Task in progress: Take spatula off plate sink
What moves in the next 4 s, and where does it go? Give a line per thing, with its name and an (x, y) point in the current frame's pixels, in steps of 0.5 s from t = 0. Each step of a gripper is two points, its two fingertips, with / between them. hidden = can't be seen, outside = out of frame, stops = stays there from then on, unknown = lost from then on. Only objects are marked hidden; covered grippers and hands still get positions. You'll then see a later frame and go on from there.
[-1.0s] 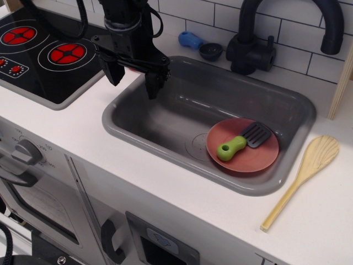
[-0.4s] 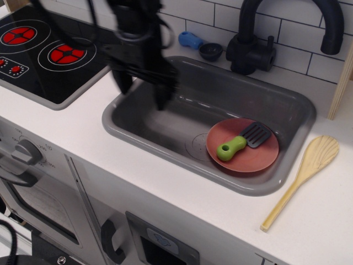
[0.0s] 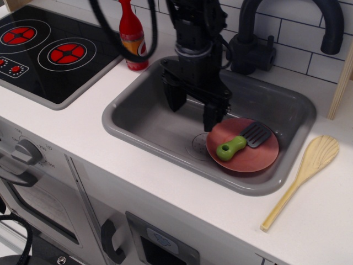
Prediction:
green-handled gray spatula: (244, 141) (244, 141) (244, 141) (244, 141) (245, 135) (216, 122) (186, 109) (169, 127) (172, 130)
black robot gripper: (174, 111)/(208, 131) (195, 126)/(229, 147) (215, 140)/(250, 163) (222, 146)/(247, 164) (229, 144)/(246, 156) (199, 131)/(216, 142) (169, 119)/(187, 128) (149, 137)/(168, 147) (145, 139)/(179, 152)

